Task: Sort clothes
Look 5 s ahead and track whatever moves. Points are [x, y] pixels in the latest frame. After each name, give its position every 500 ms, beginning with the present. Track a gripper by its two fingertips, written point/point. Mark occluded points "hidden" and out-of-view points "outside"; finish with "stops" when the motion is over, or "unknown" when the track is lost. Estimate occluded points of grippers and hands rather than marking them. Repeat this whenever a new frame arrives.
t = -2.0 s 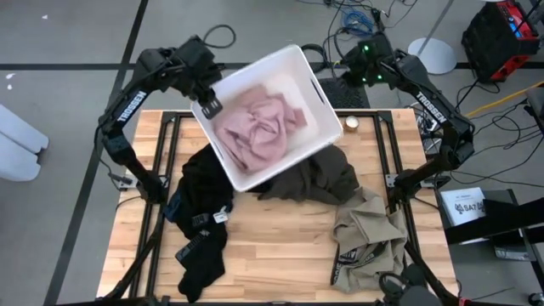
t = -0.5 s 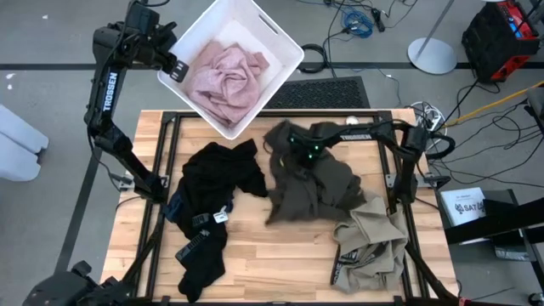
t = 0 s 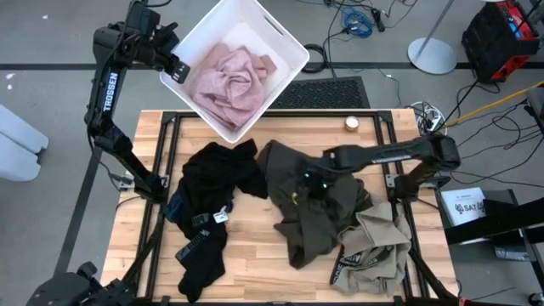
white plastic basket: [235, 68] [235, 68] [235, 68] [244, 81] [254, 93] [270, 109] [285, 124] [290, 131] stops
pink garment: [230, 85] [230, 87] [230, 87] [240, 98] [249, 110] [266, 122] [279, 135] [281, 144] stops
dark olive garment: [312, 201] [312, 201] [312, 202] [309, 209] [306, 216] stops
robot's left gripper: [181, 66]/[181, 66] [181, 66]/[181, 67] [180, 66]/[181, 67] [180, 66]/[181, 67] [195, 74]/[196, 75] [233, 89]/[234, 90] [253, 96]/[253, 96] [252, 102]/[252, 104] [254, 83]/[255, 91] [246, 110]/[244, 119] [264, 176]/[262, 180]
robot's right gripper: [307, 200]/[307, 200] [284, 150]/[284, 150] [278, 170]/[278, 170] [276, 203]/[276, 203] [288, 185]/[288, 185] [311, 149]/[311, 149] [318, 150]/[318, 150] [318, 151]/[318, 151] [320, 151]/[320, 151] [320, 148]/[320, 148] [321, 144]/[321, 144]

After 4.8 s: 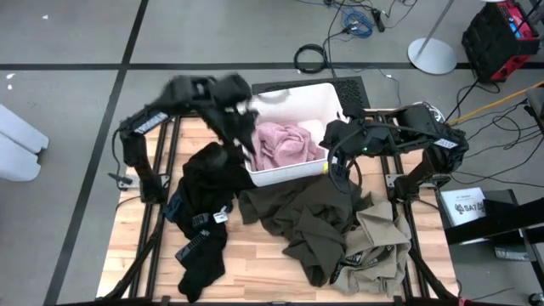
pink garment: [281, 145] [282, 140] [282, 135] stops
plain black garment: [215, 182] [215, 182] [215, 182] [215, 182] [215, 182] [215, 182] [215, 182] [215, 182] [225, 185] [235, 189] [235, 189]
black underwear with logo waistband: [201, 259] [201, 259] [201, 259] [201, 259] [201, 259] [201, 259] [201, 259] [201, 259] [213, 261] [225, 263] [227, 263]
navy blue garment: [190, 210] [190, 210] [190, 210] [190, 210] [190, 210] [190, 210] [190, 210] [190, 210] [213, 213] [235, 217] [235, 194]
robot's left gripper: [256, 159]/[251, 165] [260, 185]/[260, 185] [252, 162]/[252, 162] [240, 165]/[239, 166] [220, 175]/[220, 176] [224, 183]/[223, 190] [238, 206]/[231, 213] [233, 200]/[226, 206] [232, 200]/[231, 201] [247, 188]/[247, 188] [240, 176]/[240, 177]
robot's right gripper: [321, 144]/[321, 144] [321, 144]/[321, 144] [321, 144]/[321, 144] [321, 144]/[321, 144] [321, 145]/[321, 145] [320, 142]/[320, 142] [320, 142]/[320, 142] [320, 147]/[320, 147] [320, 147]/[320, 147] [320, 148]/[320, 148] [320, 156]/[320, 156]

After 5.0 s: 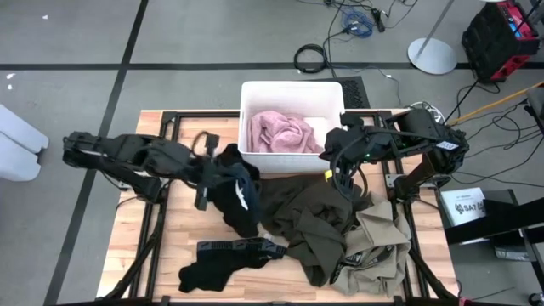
plain black garment: [235, 189] [230, 192] [227, 195] [224, 197] stops
navy blue garment: [235, 194] [244, 206] [244, 211] [243, 216] [244, 217] [244, 217] [244, 217] [244, 218] [244, 218] [244, 218] [245, 213]
robot's left gripper: [240, 176]/[240, 177] [226, 200]/[226, 201] [227, 214]/[224, 222] [226, 219]/[223, 229] [225, 226]/[221, 235] [219, 222]/[213, 231] [221, 221]/[213, 227] [215, 219]/[207, 224] [216, 221]/[207, 225] [220, 219]/[220, 219] [241, 197]/[241, 197]
robot's right gripper: [320, 156]/[320, 156] [318, 163]/[318, 163] [308, 182]/[308, 182] [291, 217]/[291, 212] [286, 218]/[286, 212] [286, 219]/[286, 213] [284, 220]/[284, 214] [286, 227]/[286, 221] [286, 229]/[286, 223] [286, 228]/[286, 222] [288, 225]/[288, 219]

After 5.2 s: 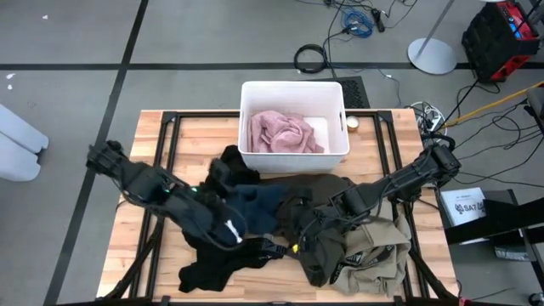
navy blue garment: [246, 212] [244, 201] [245, 196] [248, 195] [256, 200] [266, 208] [260, 219] [258, 229] [258, 234] stops
robot's left gripper: [239, 189]/[239, 189] [236, 173]/[236, 173] [236, 171]/[236, 171] [239, 165]/[239, 165] [239, 169]/[239, 169] [243, 174]/[243, 174] [251, 209]/[251, 209] [256, 234]/[256, 234] [255, 247]/[255, 247] [255, 254]/[254, 256] [239, 233]/[236, 243]
robot's right gripper: [282, 226]/[282, 221] [253, 240]/[253, 235] [244, 233]/[245, 220] [236, 216]/[242, 200] [254, 219]/[254, 219] [282, 197]/[282, 197] [269, 218]/[269, 218] [263, 232]/[262, 229] [252, 248]/[251, 237] [246, 252]/[245, 248] [261, 239]/[261, 239]

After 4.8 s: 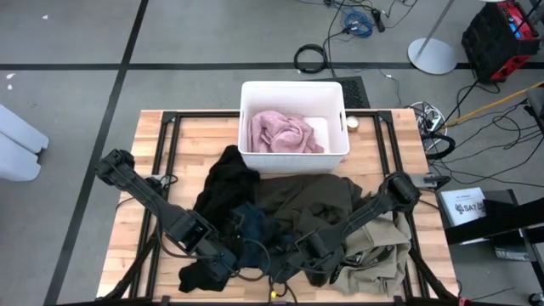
navy blue garment: [256, 235] [257, 237] [259, 239] [260, 242] [258, 245] [255, 250] [257, 243] [266, 232] [271, 227] stops
robot's left gripper: [249, 243]/[245, 251] [240, 236]/[237, 247] [257, 237]/[254, 247] [260, 237]/[257, 248] [259, 243]/[255, 253] [260, 244]/[256, 255] [262, 243]/[258, 254] [252, 221]/[251, 231] [249, 214]/[249, 224] [254, 215]/[255, 227] [264, 217]/[263, 236]
robot's right gripper: [253, 244]/[253, 243] [269, 241]/[269, 241] [271, 241]/[271, 241] [265, 242]/[265, 241] [263, 246]/[263, 246] [261, 254]/[261, 253] [255, 243]/[255, 242] [270, 208]/[270, 207] [271, 207]/[271, 206] [266, 207]/[266, 207] [266, 208]/[266, 208]

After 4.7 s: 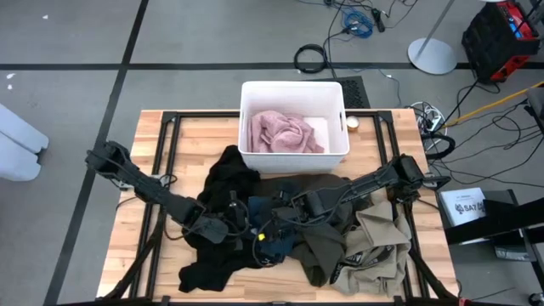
navy blue garment: [272, 226] [271, 227] [271, 228] [269, 229] [266, 229] [264, 229] [268, 196] [277, 141] [286, 97] [294, 101] [297, 109]
robot's left gripper: [257, 211]/[259, 225] [266, 218]/[265, 237] [262, 207]/[265, 225] [265, 212]/[267, 230] [265, 216]/[265, 227] [265, 220]/[265, 221] [257, 192]/[257, 193] [247, 105]/[248, 107] [284, 72]/[284, 74] [295, 90]/[296, 92] [289, 97]/[292, 106]
robot's right gripper: [266, 207]/[266, 207] [265, 208]/[265, 207] [266, 213]/[267, 213] [260, 218]/[260, 218] [258, 222]/[258, 218] [263, 223]/[264, 214] [310, 194]/[313, 187] [298, 195]/[298, 188] [280, 192]/[280, 186] [274, 192]/[274, 185] [275, 193]/[275, 186]

